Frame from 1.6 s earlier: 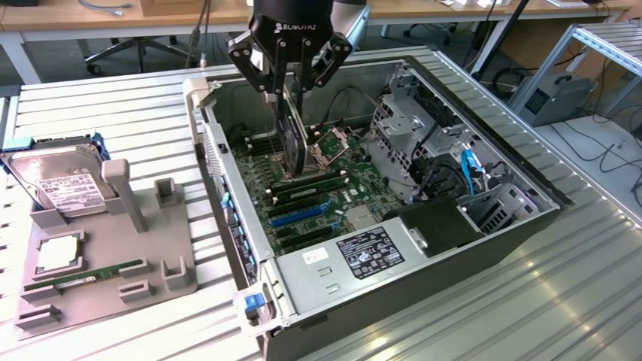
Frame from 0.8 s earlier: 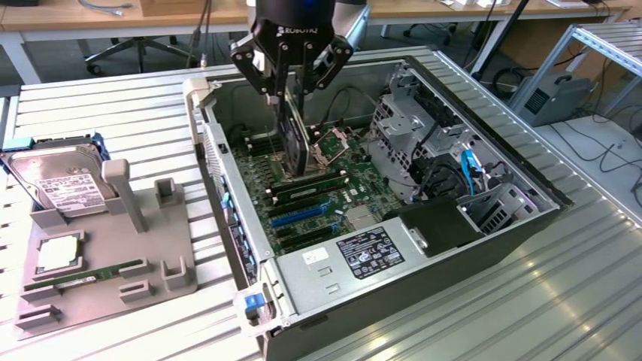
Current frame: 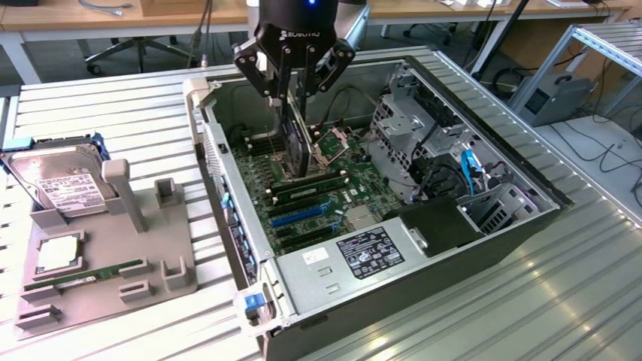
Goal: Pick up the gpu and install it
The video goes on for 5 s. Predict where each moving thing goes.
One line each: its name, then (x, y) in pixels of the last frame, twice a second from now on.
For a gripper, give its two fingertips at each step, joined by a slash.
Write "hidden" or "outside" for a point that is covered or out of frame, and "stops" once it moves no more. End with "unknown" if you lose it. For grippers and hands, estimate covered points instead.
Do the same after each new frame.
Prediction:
green graphics card with black fan: (295, 131) (297, 132) (298, 133) (300, 134) (303, 135) (306, 135) (310, 135) (314, 135) (318, 135) (322, 135) (326, 134)
gripper: (298, 117)/(284, 119) (299, 118)/(286, 120) (300, 120)/(287, 121) (300, 121)/(287, 122) (302, 122)/(289, 124) (305, 123)/(292, 124) (310, 123)/(298, 124) (314, 123)/(302, 124) (318, 123)/(306, 124) (323, 122)/(311, 124) (327, 122)/(315, 123)

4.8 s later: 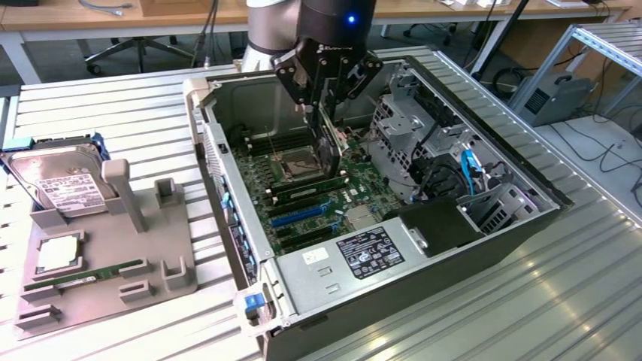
green graphics card with black fan: (325, 134) (328, 134) (331, 134) (334, 134) (337, 133) (340, 133) (343, 132) (346, 132) (347, 131) stops
gripper: (326, 122)/(314, 124) (329, 122)/(317, 123) (332, 121)/(320, 123) (335, 121)/(323, 122) (338, 120)/(326, 122) (341, 120)/(330, 121) (344, 119)/(333, 120) (347, 119)/(336, 120) (350, 118)/(338, 119) (353, 118)/(341, 119) (355, 117)/(344, 118)

